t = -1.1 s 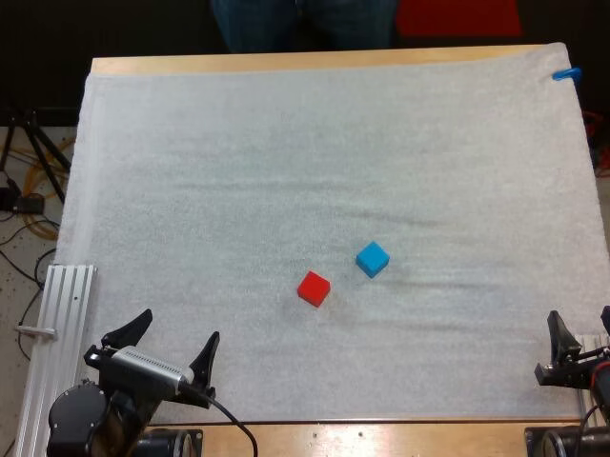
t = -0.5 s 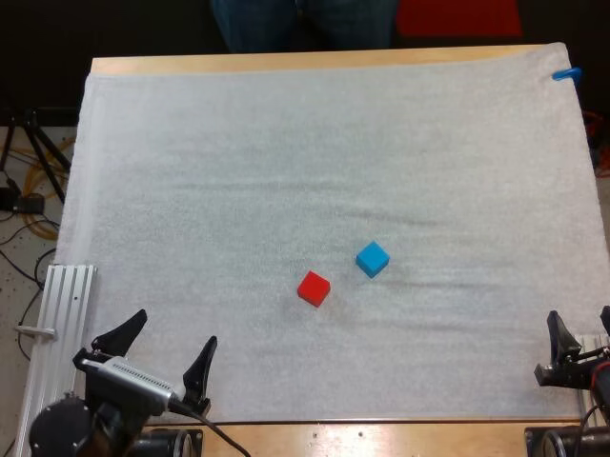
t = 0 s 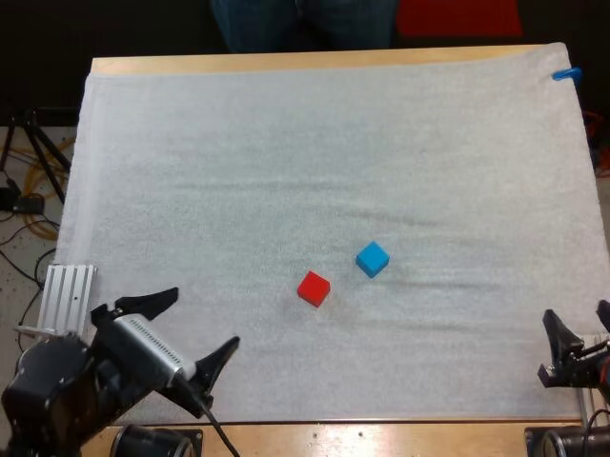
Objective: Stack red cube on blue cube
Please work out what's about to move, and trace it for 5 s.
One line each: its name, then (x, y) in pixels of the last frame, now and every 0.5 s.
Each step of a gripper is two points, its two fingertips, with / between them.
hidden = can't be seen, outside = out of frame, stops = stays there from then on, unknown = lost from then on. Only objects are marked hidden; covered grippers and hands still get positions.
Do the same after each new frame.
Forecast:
red cube: (314, 288) (314, 288) (314, 288) (314, 288) hidden hidden hidden (363, 223) hidden hidden hidden
robot's left gripper: (179, 298)/(233, 339) (190, 303)/(241, 350) stops
robot's right gripper: (547, 318)/(601, 300) (507, 294)/(547, 263) (426, 276)/(452, 237) (344, 288)/(367, 241) (311, 287)/(327, 242) (307, 301)/(321, 260) (314, 287)/(322, 265) (325, 245)/(337, 221) (369, 238)/(384, 219) (370, 249)/(386, 231) (366, 256)/(388, 232)

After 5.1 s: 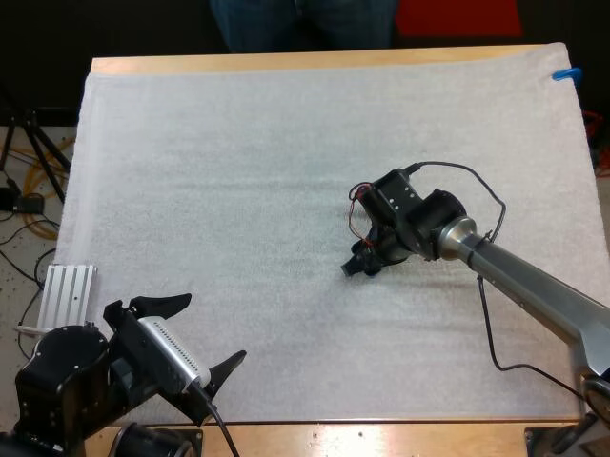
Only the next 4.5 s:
robot's left gripper: (190, 302)/(240, 350) (190, 302)/(241, 349) (173, 252)/(233, 282) (125, 237)/(193, 251) (108, 316)/(182, 338) (126, 367)/(193, 388) (132, 315)/(199, 335) (145, 315)/(207, 332) (145, 315)/(207, 332) unknown
robot's right gripper: (366, 257)/(388, 231) (382, 217)/(415, 187) (512, 160)/(561, 142) (562, 213)/outside (579, 289)/outside (577, 329)/outside (563, 313)/outside (551, 320)/(608, 308) (551, 320)/(608, 308) unknown

